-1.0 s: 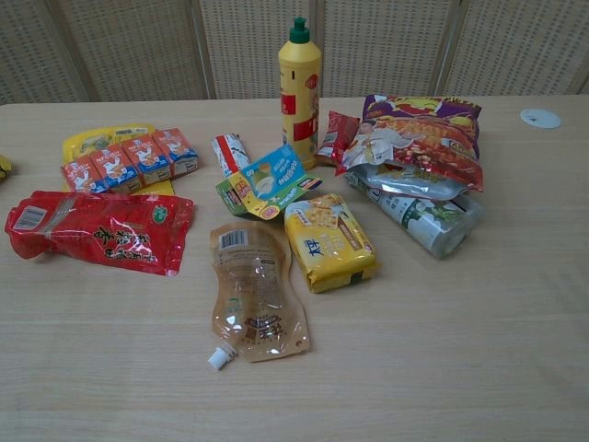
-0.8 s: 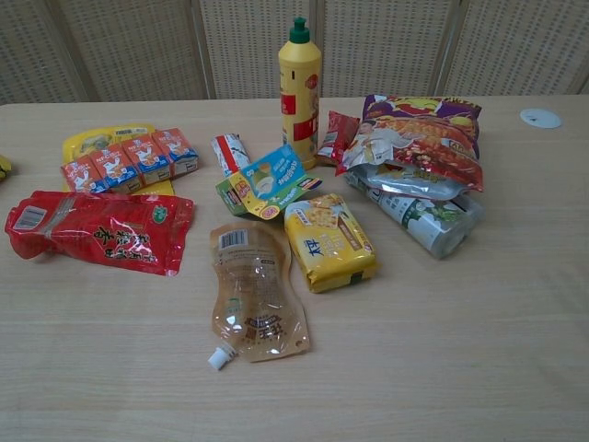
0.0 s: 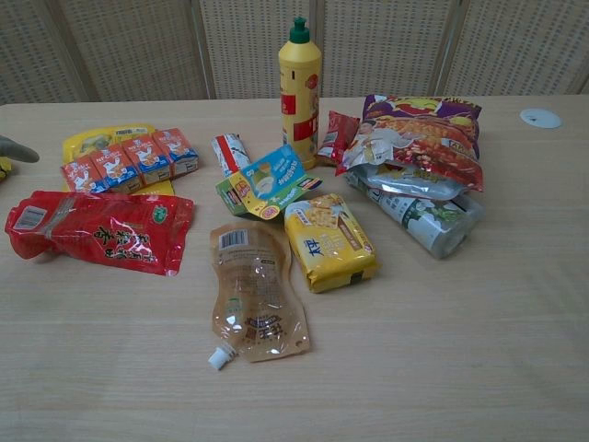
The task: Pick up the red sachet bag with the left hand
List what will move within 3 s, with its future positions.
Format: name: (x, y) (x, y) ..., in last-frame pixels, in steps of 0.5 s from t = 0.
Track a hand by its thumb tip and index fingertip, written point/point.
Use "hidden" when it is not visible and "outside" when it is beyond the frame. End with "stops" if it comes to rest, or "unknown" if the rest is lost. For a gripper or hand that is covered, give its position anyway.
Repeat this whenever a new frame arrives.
red sachet bag: (100, 230) (100, 230) (100, 230) (93, 239) (82, 236) (77, 211) (69, 130)
left five-fingered robot hand: (0, 226)/(36, 158) (45, 263)/(103, 183) (90, 265)/(140, 193) (93, 267)/(140, 209) (92, 251)/(128, 204) (91, 216)/(114, 165) (72, 125)/(75, 66)

